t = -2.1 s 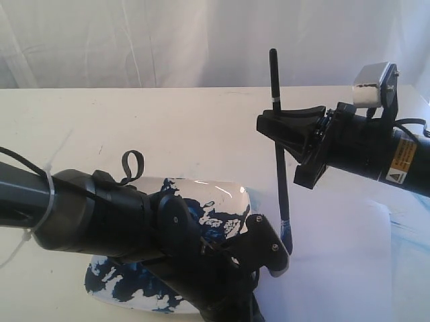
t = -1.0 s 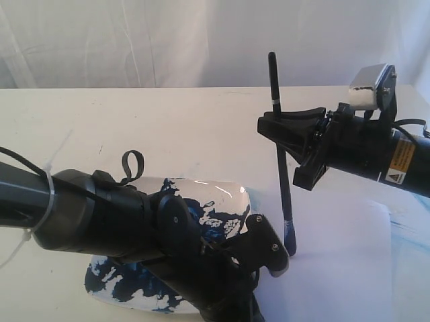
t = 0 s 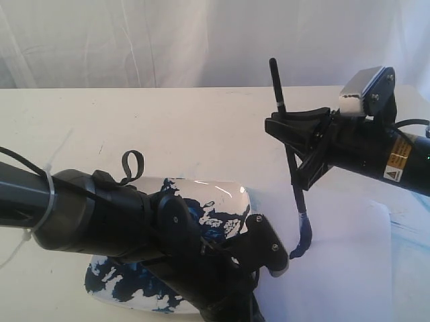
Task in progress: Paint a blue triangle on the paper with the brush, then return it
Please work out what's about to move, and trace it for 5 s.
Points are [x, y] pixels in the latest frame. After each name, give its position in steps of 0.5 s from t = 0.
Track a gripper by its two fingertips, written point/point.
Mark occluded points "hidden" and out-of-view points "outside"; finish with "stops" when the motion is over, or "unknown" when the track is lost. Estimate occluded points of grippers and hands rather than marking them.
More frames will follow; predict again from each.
black paintbrush: [291, 155] [300, 149] [308, 143] [313, 135] [339, 125] [361, 125] [362, 139] [355, 162] [349, 164] [345, 146] [346, 139]
robot's right gripper: [267, 124]/[271, 119] [277, 118]/[282, 114] [286, 110]/[291, 106] [291, 106]/[297, 103] [307, 72]/[313, 69] [368, 64]/[376, 64] [358, 98]/[365, 99] [346, 117]/[353, 118] [334, 126]/[340, 126] [339, 104]/[346, 104] [332, 88]/[338, 88]

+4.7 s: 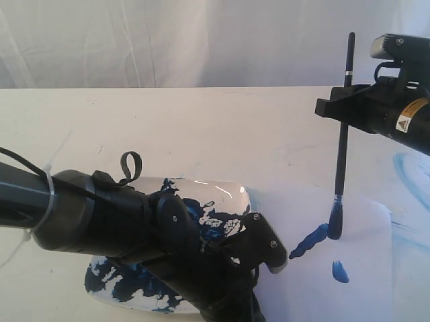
black paintbrush: [343, 137] [348, 141] [350, 151] [349, 165] [346, 155] [343, 145] [343, 160] [343, 176] [342, 170] stops
robot's right gripper: [335, 95]/[341, 95] [332, 86]/[338, 86] [362, 91]/[370, 92] [336, 117]/[343, 117] [329, 123]/[336, 123] [312, 94]/[318, 93] [327, 116]/[333, 116] [322, 129]/[327, 129] [323, 120]/[329, 120] [322, 123]/[328, 123] [320, 129]/[325, 129]

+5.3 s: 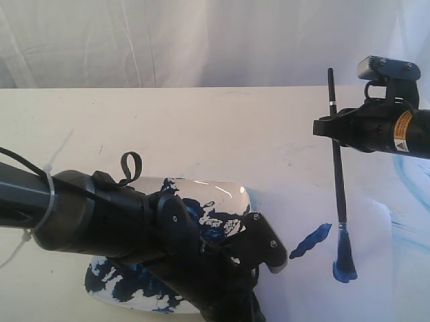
black paintbrush: [338, 170] [340, 163] [340, 157] [339, 152] [339, 146] [336, 140] [336, 131] [363, 129] [426, 148] [413, 105] [372, 117]
robot's right gripper: [321, 124]/[327, 124] [326, 116]/[332, 116] [329, 110]/[335, 110] [327, 109]/[333, 109] [329, 101]/[335, 101] [325, 100]/[330, 100] [329, 93]/[335, 93] [345, 64]/[352, 65] outside outside [339, 40]/[346, 39]

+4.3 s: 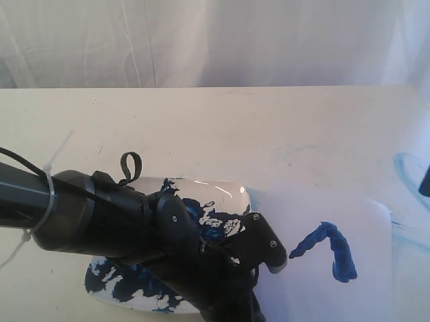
black paintbrush: [429, 101] [389, 112] [347, 123] [320, 141] [321, 145] [326, 146] [331, 150] [329, 159] [329, 165] [332, 166] [343, 168]
robot's right gripper: outside [367, 9]/[375, 10] [326, 65]/[333, 65] [314, 91]/[319, 92] [317, 104]/[322, 105] [321, 101]/[327, 102] [332, 106]/[338, 107] [329, 113]/[335, 115] [328, 118]/[334, 120] [329, 120]/[335, 122] [339, 121]/[345, 122]

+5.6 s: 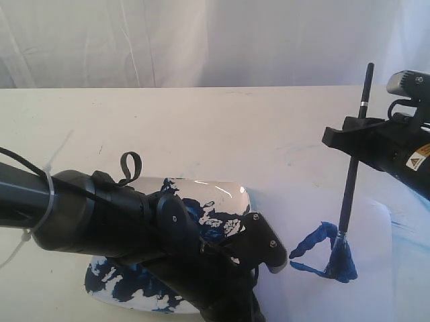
black paintbrush: [352, 170] [358, 171] [363, 162] [338, 154] [327, 156] [326, 164] [331, 168] [340, 170] [357, 170] [364, 167] [367, 141]
robot's right gripper: [347, 124]/[354, 125] [351, 127]/[358, 128] [366, 110]/[373, 111] [341, 97]/[347, 99] [324, 112]/[330, 114] [323, 122]/[330, 123] [327, 125]/[334, 126] [339, 126]/[345, 127] [350, 127]/[357, 128] [357, 120]/[364, 121] [364, 95]/[372, 96]

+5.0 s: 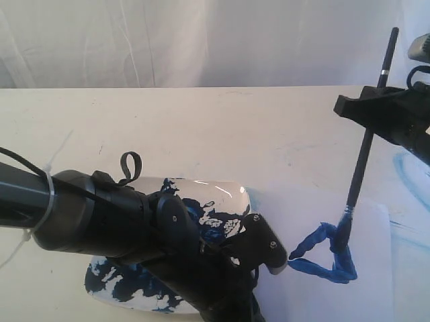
black paintbrush: [367, 141] [316, 148] [314, 153] [312, 157] [310, 157] [308, 150] [351, 105] [353, 93] [297, 99] [231, 124] [182, 149]
robot's left gripper: [287, 295]/[289, 298] [287, 295]/[289, 298] [287, 296]/[289, 299] [287, 296]/[289, 299] [287, 296]/[289, 299] [287, 296]/[289, 299] [303, 268]/[306, 271] [234, 183]/[236, 186] [3, 138]/[5, 141] outside outside
robot's right gripper: [364, 95]/[372, 96] [312, 100]/[318, 101] [309, 106]/[315, 107] [305, 114]/[312, 114] [303, 112]/[309, 113] [304, 106]/[311, 107] [341, 58]/[349, 59] [397, 13]/[405, 15] [317, 29]/[324, 33] [208, 75]/[215, 78] [174, 114]/[180, 116]

